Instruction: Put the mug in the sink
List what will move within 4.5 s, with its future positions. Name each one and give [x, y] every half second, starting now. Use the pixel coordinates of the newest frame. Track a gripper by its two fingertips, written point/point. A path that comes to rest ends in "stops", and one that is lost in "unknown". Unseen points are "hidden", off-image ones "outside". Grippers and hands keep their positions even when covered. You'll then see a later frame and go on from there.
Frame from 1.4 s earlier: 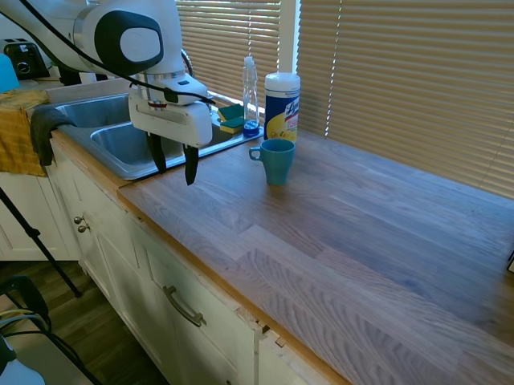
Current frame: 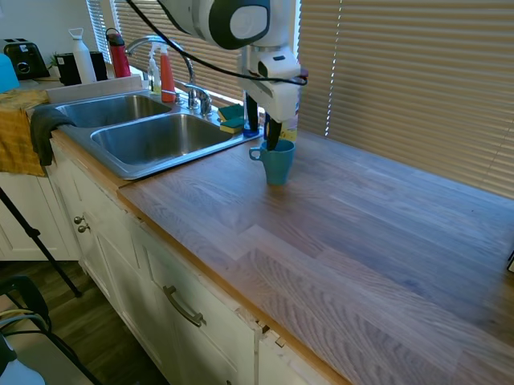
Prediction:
teal mug: [275, 160] [275, 160] [275, 160] [275, 160] [275, 160] [267, 151] [221, 119] [165, 99] [157, 111] [167, 143]
gripper: [269, 146]/[253, 129] [288, 160]/[276, 142] [288, 173]/[276, 156] [289, 174]/[280, 160] [289, 170]/[285, 164] [286, 167]/[286, 167] [241, 122]/[241, 121] [179, 102]/[179, 102] [165, 112]/[165, 112] [181, 150]/[181, 150]

